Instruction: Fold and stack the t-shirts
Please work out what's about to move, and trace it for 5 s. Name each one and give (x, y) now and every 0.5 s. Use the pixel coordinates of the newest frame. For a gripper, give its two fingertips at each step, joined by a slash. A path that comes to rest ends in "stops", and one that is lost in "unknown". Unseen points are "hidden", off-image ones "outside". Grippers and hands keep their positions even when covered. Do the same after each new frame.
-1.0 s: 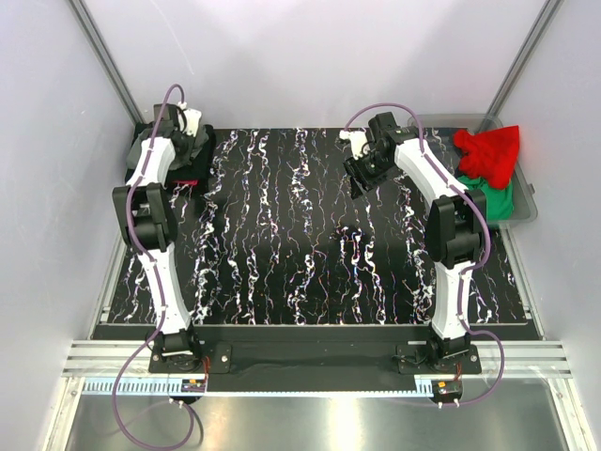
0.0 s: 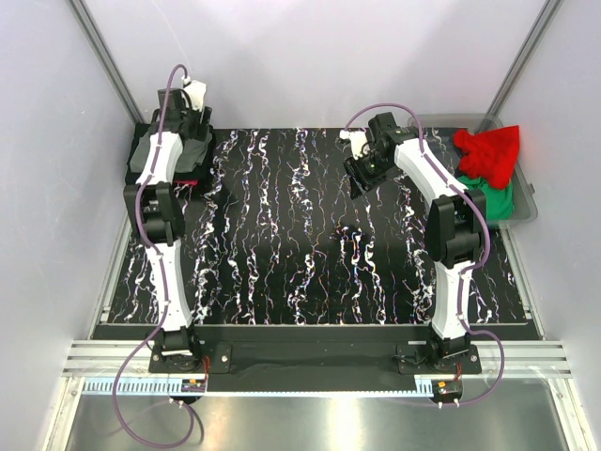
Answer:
robot's left gripper: (183, 125)/(203, 131) (185, 129)/(208, 135) (172, 107)/(197, 115) (197, 132)/(219, 141) (186, 110)/(211, 115) (161, 103)/(176, 107) (144, 125)/(160, 129) (140, 126)/(148, 127) (149, 132)/(159, 132) (151, 143)/(152, 142) (150, 128)/(150, 128)
robot's right gripper: (352, 198)/(360, 193) (353, 198)/(361, 193) (349, 202)/(357, 197) (349, 204)/(356, 199) (349, 210)/(357, 205) (349, 209)/(357, 204) (350, 206)/(358, 200) (348, 196)/(357, 191) (346, 190)/(354, 185) (341, 183)/(349, 179) (337, 184)/(345, 180)

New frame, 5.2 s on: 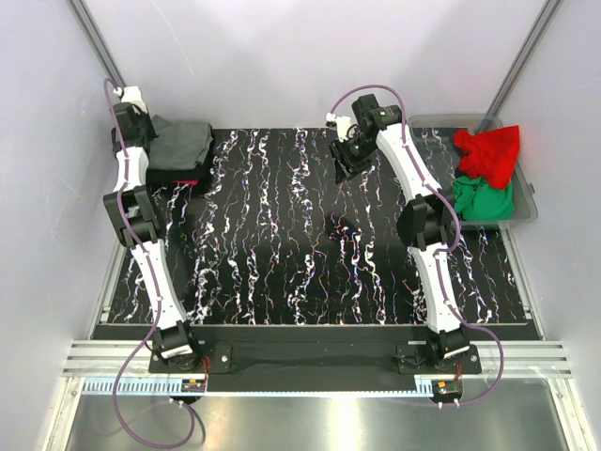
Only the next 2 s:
robot's left gripper: (148, 128)/(148, 128) (143, 132)/(143, 132) (132, 134)/(151, 133) (169, 108)/(190, 110) (250, 134)/(275, 139)
robot's right gripper: (337, 183)/(345, 179) (337, 183)/(345, 179) (337, 183)/(345, 179) (335, 167)/(344, 162) (334, 139)/(358, 132)

